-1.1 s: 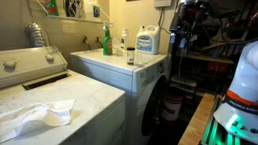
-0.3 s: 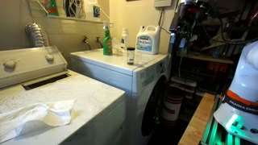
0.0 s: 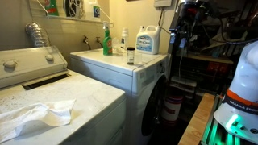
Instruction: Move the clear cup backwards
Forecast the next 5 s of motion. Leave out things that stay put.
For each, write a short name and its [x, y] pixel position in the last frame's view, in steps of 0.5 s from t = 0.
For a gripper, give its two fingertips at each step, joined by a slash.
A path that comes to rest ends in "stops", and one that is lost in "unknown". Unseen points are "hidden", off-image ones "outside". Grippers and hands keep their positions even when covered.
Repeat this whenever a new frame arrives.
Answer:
gripper: [181, 48]/[172, 45] [181, 48]/[172, 45] [179, 45]/[170, 42] [173, 37]/[163, 33] [168, 38]/[158, 35] [163, 44]/[153, 41] [160, 50]/[150, 49] [151, 54]/[141, 53] [144, 58]/[136, 56] [141, 57]/[139, 57] [140, 51]/[140, 51]

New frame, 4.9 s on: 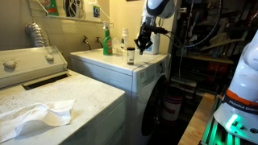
clear plastic cup: [138, 58] [141, 42] [146, 38] [140, 37] [136, 39] [136, 41] [138, 44] [138, 48] [137, 49] [138, 51] [138, 51]
gripper: [141, 54]/[141, 54] [144, 39]/[144, 39] [149, 35]/[148, 35] [143, 34]/[143, 34] [138, 36]/[138, 36] [138, 36]/[137, 36] [140, 41]/[140, 41] [140, 45]/[140, 45] [139, 45]/[139, 45] [139, 48]/[139, 48] [142, 48]/[138, 47]

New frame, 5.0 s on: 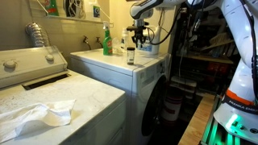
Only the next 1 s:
gripper: [142, 48]/[138, 47] [154, 36]/[143, 39] [167, 33]/[157, 37]

